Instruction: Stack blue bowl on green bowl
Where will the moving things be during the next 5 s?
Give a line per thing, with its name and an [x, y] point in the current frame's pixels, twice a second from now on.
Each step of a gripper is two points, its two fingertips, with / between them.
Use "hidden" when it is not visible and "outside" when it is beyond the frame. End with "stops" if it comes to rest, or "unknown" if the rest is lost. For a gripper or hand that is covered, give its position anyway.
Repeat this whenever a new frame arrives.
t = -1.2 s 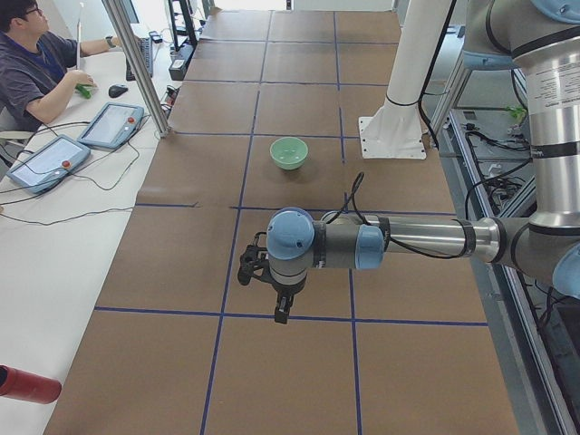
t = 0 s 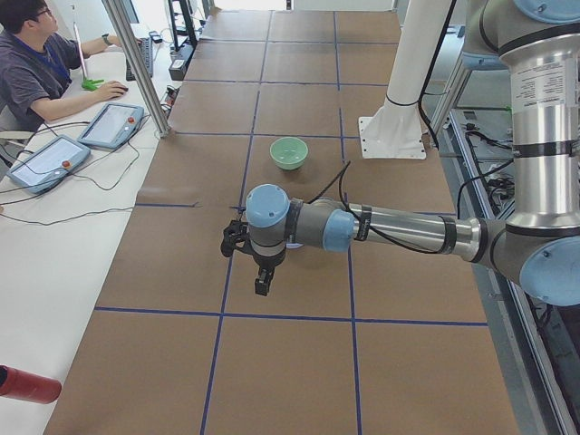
blue bowl: [290, 233] [290, 233] [290, 233] [290, 233] [287, 231] [287, 205] [287, 175] [287, 145] [287, 143] [287, 148] [288, 151]
black robot gripper: [261, 295]/[263, 292] [275, 271]/[276, 268] [286, 255]/[287, 251] [290, 253]/[290, 247] [291, 250]/[291, 243] [294, 221]/[293, 215] [299, 187]/[296, 183] [303, 154]/[299, 151] [303, 151]/[298, 148] [302, 156]/[298, 153] [302, 159]/[298, 156]

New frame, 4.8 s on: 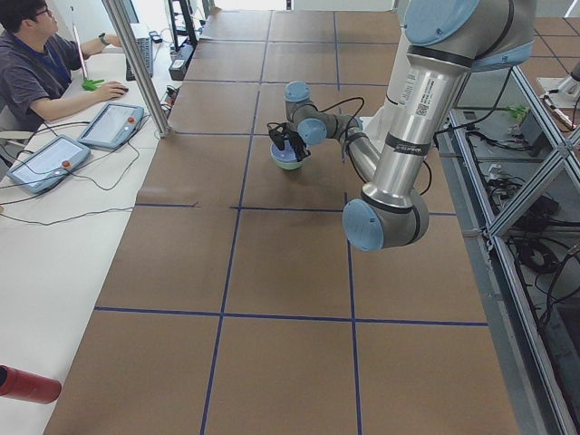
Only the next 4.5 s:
black robot gripper: [302, 160]/[297, 157] [303, 158]/[298, 153] [284, 187]/[284, 184] [278, 237]/[279, 234] [276, 292]/[277, 289] [275, 330]/[277, 326] [275, 326]/[277, 322] stops

